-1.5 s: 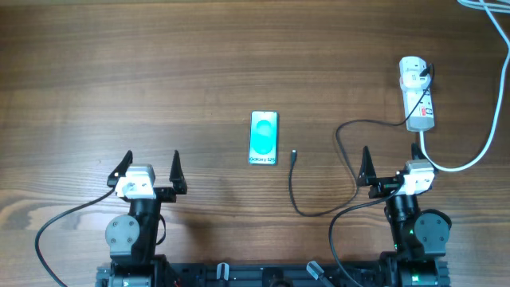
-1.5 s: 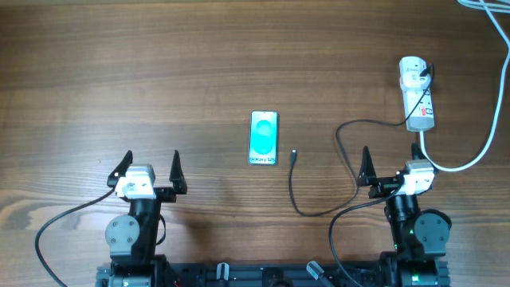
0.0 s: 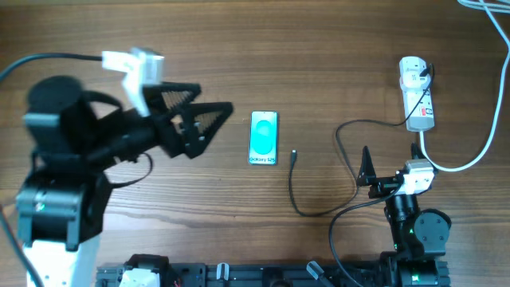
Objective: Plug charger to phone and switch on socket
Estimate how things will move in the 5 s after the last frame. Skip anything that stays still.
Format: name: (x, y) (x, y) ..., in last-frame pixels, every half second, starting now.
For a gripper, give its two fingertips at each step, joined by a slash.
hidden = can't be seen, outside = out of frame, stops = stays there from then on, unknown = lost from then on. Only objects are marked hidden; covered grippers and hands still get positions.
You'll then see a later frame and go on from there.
robot's left gripper: (201, 87)/(230, 104) (235, 102)/(279, 103) (247, 114)/(286, 114) (252, 120)/(289, 123) (250, 120)/(287, 124) (249, 125)/(285, 129) (247, 134)/(283, 137) (248, 136)/(283, 137) (250, 135)/(285, 137) (251, 136)/(284, 138) (253, 139)/(281, 142)

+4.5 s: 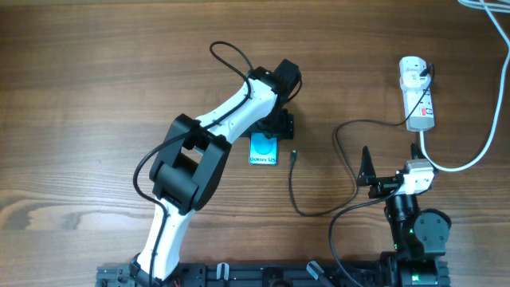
blue Galaxy phone: (264, 138) (264, 138) (275, 128) (291, 110) (290, 97) (275, 85) (267, 78) (267, 78) (267, 78) hidden hidden
robot's left gripper: (251, 136)/(284, 138) (253, 139)/(281, 142) (250, 139)/(274, 140) (284, 127)/(304, 115) (290, 97)/(296, 71) (267, 89)/(271, 60) stops
robot's right gripper: (366, 148)/(410, 145) (366, 148)/(410, 145) (366, 148)/(410, 145) (366, 148)/(410, 145) (366, 148)/(410, 145) (366, 148)/(410, 145) (366, 148)/(410, 145) (366, 148)/(410, 144) (344, 169)/(377, 140) (337, 125)/(357, 108) (282, 134)/(317, 134)

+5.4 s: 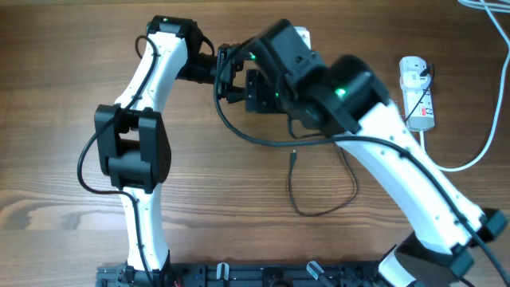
robot's left gripper: (266, 91)/(269, 62) (266, 91)/(269, 62) (266, 92)/(269, 62) (265, 93)/(269, 63) (265, 93)/(269, 63) (265, 95)/(269, 60) (265, 93)/(269, 57) (266, 88)/(268, 62) (266, 82)/(268, 68) (267, 80)/(268, 71) (266, 76)/(266, 75)
robot's right gripper: (254, 87)/(292, 88) (258, 82)/(285, 84) (260, 77)/(282, 79) (259, 75)/(276, 76) (265, 75)/(270, 75) (266, 75)/(268, 75) (279, 67)/(280, 69) (281, 78)/(281, 80) (276, 76)/(276, 78) (276, 76)/(276, 78) (274, 54)/(289, 101)

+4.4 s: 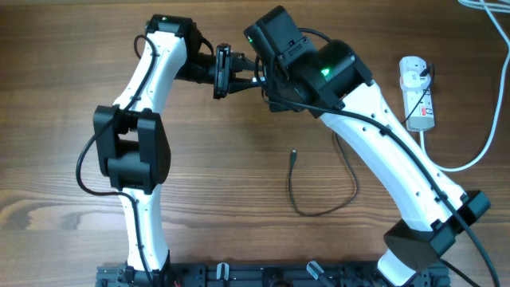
blue Galaxy phone: (269, 79) (269, 80) (262, 86) (245, 94) (233, 99) (233, 98) (233, 98) (237, 94) (246, 80) (264, 62) (278, 63)
black charger cable plug: (293, 157) (293, 157) (293, 157) (293, 157) hidden hidden hidden hidden hidden (280, 140) (277, 136)
robot's left gripper: (267, 81)/(268, 69) (266, 76)/(266, 75) (262, 83)/(262, 82) (244, 93)/(244, 93) (229, 96)/(229, 96) (229, 95)/(229, 95) (229, 95)/(229, 95) (229, 95)/(229, 95) (247, 81)/(247, 80) (267, 59)/(268, 59) (275, 62)/(275, 62)
robot's right gripper: (276, 76)/(276, 78) (275, 57)/(281, 102) (304, 87)/(351, 106) (298, 138)/(332, 142) (295, 159)/(309, 162) (288, 164)/(302, 167) (292, 166)/(300, 168) (294, 165)/(295, 165) (288, 161)/(288, 161) (278, 153)/(278, 153) (280, 149)/(280, 149)

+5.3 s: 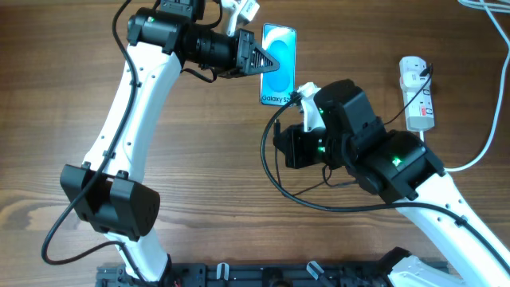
black charger cable plug: (277, 128) (279, 124) (280, 120) (278, 120) (276, 120) (275, 118) (275, 117) (275, 116) (275, 115) (274, 114) (270, 118)
robot's right gripper: (277, 141)/(277, 141) (279, 136)/(280, 136) (278, 133)/(279, 133) (278, 133)/(278, 132) (276, 132)/(276, 132) (274, 130)/(274, 130) (273, 129)/(274, 129) (274, 129)/(274, 129) (275, 128)/(275, 128) (274, 124)/(274, 124) (269, 126)/(289, 123)

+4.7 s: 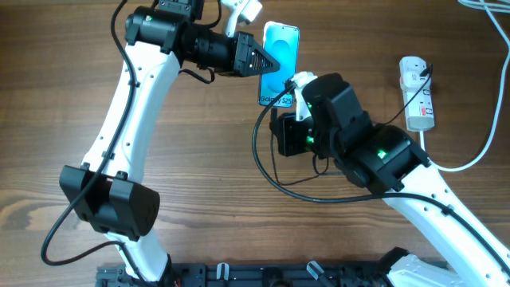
blue Galaxy phone: (279, 64) (271, 76) (268, 104) (266, 126) (267, 133) (265, 135) stops
black charger cable plug: (274, 113) (267, 121) (263, 144) (261, 161) (264, 166) (263, 168) stops
robot's left gripper: (277, 67)/(277, 67) (269, 76)/(269, 76) (265, 108)/(266, 108) (265, 127)/(265, 127) (267, 135)/(268, 135) (259, 137)/(266, 135) (247, 139)/(261, 137) (202, 124)/(238, 118) (189, 89)/(228, 80) stops
robot's right gripper: (273, 122)/(276, 122) (260, 148)/(297, 142) (262, 162)/(300, 158) (261, 160)/(300, 160) (261, 160)/(300, 160) (263, 160)/(302, 161) (272, 165)/(312, 166) (312, 148)/(354, 159) (437, 91)/(472, 122) (461, 79)/(490, 110) (443, 89)/(470, 117)

